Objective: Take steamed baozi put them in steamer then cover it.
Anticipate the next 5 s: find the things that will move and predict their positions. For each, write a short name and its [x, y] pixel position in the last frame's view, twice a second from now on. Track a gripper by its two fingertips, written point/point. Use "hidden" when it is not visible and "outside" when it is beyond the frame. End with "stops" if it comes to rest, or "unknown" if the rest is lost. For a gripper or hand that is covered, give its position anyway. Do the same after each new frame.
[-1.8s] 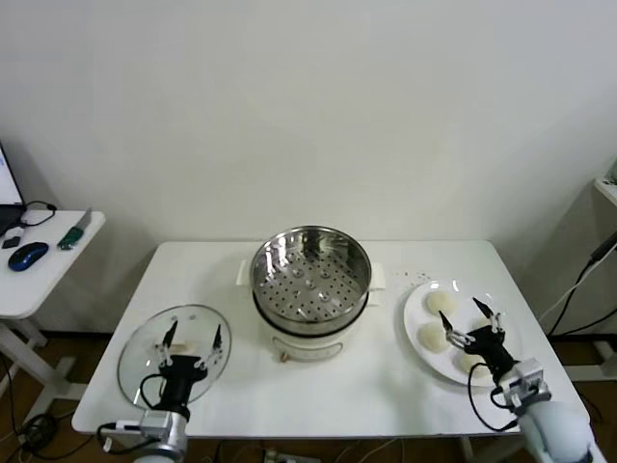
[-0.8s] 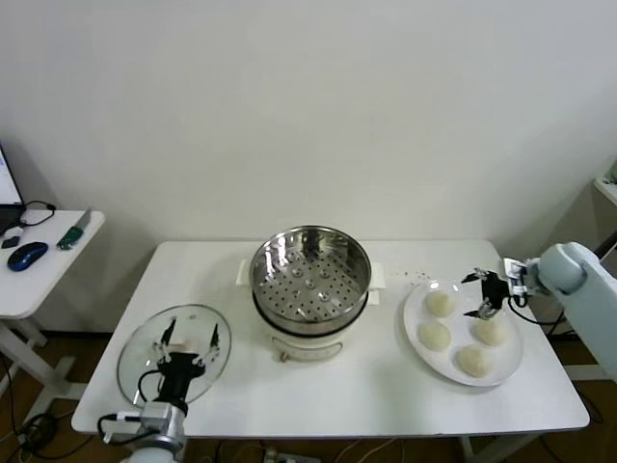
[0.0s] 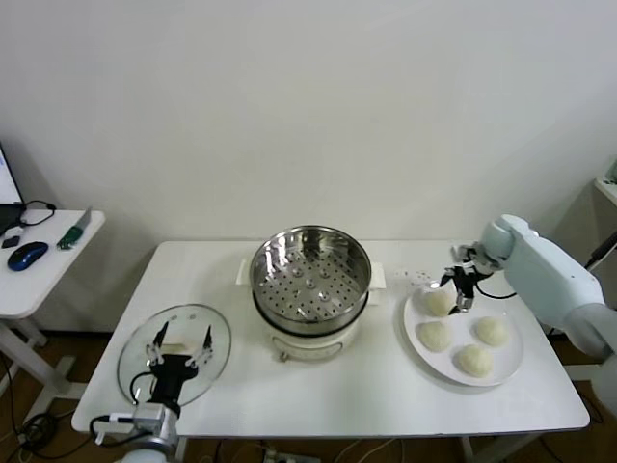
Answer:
white baozi: [441, 303] [439, 303] [438, 299] [424, 255] [386, 256] [348, 257] [310, 258] stops
robot's left gripper: [166, 321]/[208, 324] [166, 323]/[207, 326] [164, 325]/[206, 329] [168, 329]/[209, 333] [169, 333]/[211, 338] [169, 335]/[210, 341] [170, 339]/[212, 345] [172, 339]/[214, 345] stops
robot's right gripper: [443, 287]/[451, 316] [440, 292]/[448, 317] [439, 285]/[447, 308] [409, 235]/[426, 258] [341, 217]/[369, 231] [303, 240]/[333, 244] [298, 257]/[329, 259] [302, 250]/[335, 253] [330, 225]/[359, 243] [409, 260]/[423, 291] [436, 310]/[447, 342]

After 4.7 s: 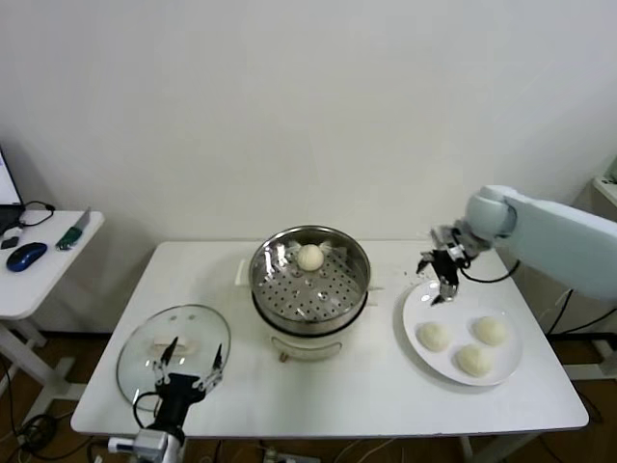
white baozi: [434, 337] [434, 337] [434, 336] [434, 324] [410, 270] [347, 231] [297, 250] [284, 276] [282, 284] stops
robot's left gripper: [176, 336]/[219, 342] [175, 340]/[218, 346] [173, 343]/[216, 349] [173, 344]/[216, 351] [179, 344]/[222, 352] [180, 348]/[223, 357] [181, 353]/[224, 362] [181, 354]/[224, 363] [179, 357]/[222, 365] [180, 356]/[222, 365] [179, 351]/[222, 360]
robot's right gripper: [426, 283]/[438, 315] [437, 317]/[446, 349] [434, 323]/[443, 353] [435, 319]/[441, 345] [416, 246]/[420, 272] [339, 213]/[341, 239] [292, 245]/[295, 271] [286, 267]/[291, 294] [292, 261]/[298, 291] [351, 243]/[360, 274] [435, 284]/[449, 317]

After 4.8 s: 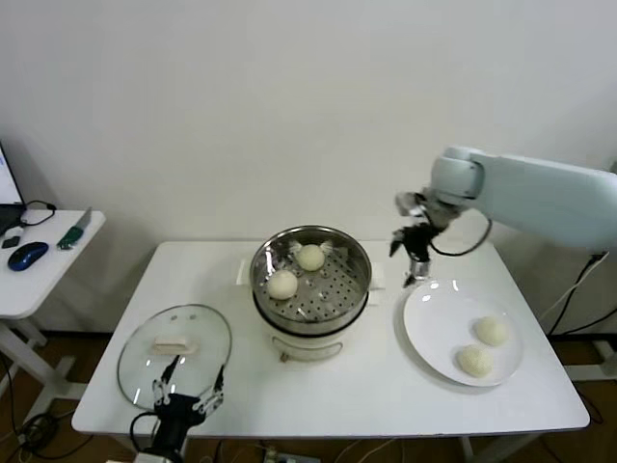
white baozi: [474, 361] [474, 361] [474, 361] [474, 360] [463, 350] [417, 309] [370, 267] [331, 267] [316, 293] [316, 304] [316, 304]
robot's left gripper: [178, 354]/[221, 363] [178, 352]/[221, 359] [179, 358]/[222, 366] [179, 361]/[221, 370] [180, 364]/[222, 373] [182, 369]/[225, 378] [188, 371]/[230, 380] [186, 370]/[229, 379] [183, 375]/[225, 384] stops
robot's right gripper: [405, 263]/[417, 295] [464, 315]/[480, 349] [477, 342]/[494, 376] [471, 344]/[487, 376] [468, 342]/[483, 370] [433, 276]/[456, 299] [364, 240]/[395, 251] [310, 268]/[342, 268] [302, 297]/[334, 293] [302, 300]/[339, 296] [320, 261]/[357, 268]

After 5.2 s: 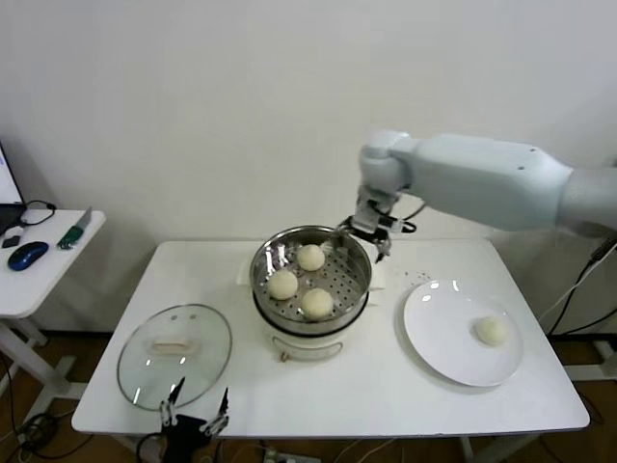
white baozi: [492, 331] [492, 331] [492, 331] [491, 330] [489, 326] [470, 293] [407, 240] [355, 237] [345, 261] [342, 274] [343, 276]
robot's left gripper: [184, 376]/[225, 386] [181, 371]/[223, 380] [179, 371]/[221, 378] [178, 371]/[221, 379] [179, 371]/[221, 379] [188, 366]/[230, 375] [200, 367]/[241, 379] [201, 365]/[242, 377] [194, 367]/[235, 378] stops
robot's right gripper: [350, 246]/[383, 265] [438, 270]/[455, 302] [487, 301]/[499, 334] [493, 314]/[504, 346] [491, 319]/[500, 345] [472, 284]/[479, 309] [407, 222]/[411, 247] [353, 226]/[358, 251] [340, 252]/[346, 276] [346, 262]/[353, 289] [341, 251]/[349, 281]

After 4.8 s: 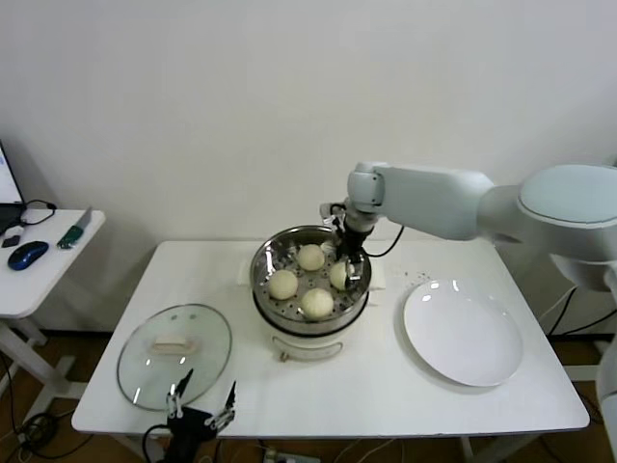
glass lid with white handle: [174, 357] [174, 357] [174, 357] [174, 357] [174, 357] [174, 357] [174, 357] [174, 357] [170, 354] [161, 351] [151, 323]
robot's left gripper: [192, 368]/[233, 379] [185, 359]/[227, 370] [181, 350]/[223, 362] [172, 341]/[211, 359] [176, 333]/[197, 358] [177, 326]/[180, 351] [171, 319]/[171, 343] [172, 310]/[173, 332] [171, 316]/[173, 325] [164, 316]/[165, 318] [140, 293]/[141, 295]
robot's right gripper: [342, 258]/[350, 287] [341, 233]/[347, 263] [355, 205]/[347, 238] [409, 199]/[384, 223] [462, 237]/[430, 250] [495, 285]/[461, 292] [509, 309]/[474, 315] [512, 323]/[476, 328] [507, 327]/[471, 333] [507, 327]/[471, 333] [504, 319]/[469, 327]

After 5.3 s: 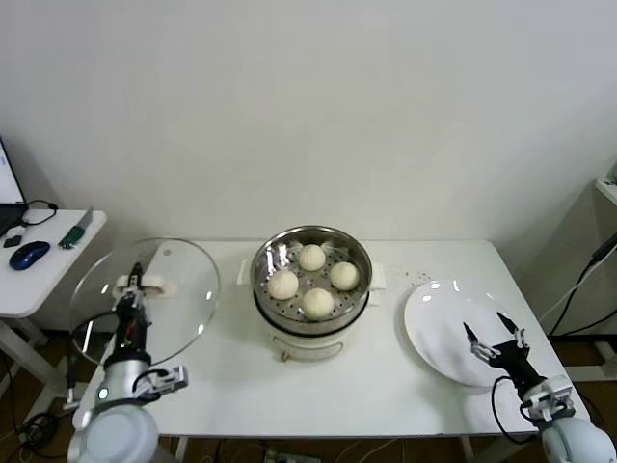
glass lid with white handle: [145, 303] [217, 268] [279, 259] [308, 269] [313, 274] stops
robot's left gripper: [136, 266]/[137, 268] [200, 232]/[201, 234] [267, 219]/[268, 222] [300, 229]/[300, 231] [311, 235]/[311, 238] [310, 236]/[310, 238] [309, 236]/[309, 239] [309, 237]/[309, 240] [304, 230]/[305, 246] [286, 234]/[294, 263] [205, 257]/[233, 281]

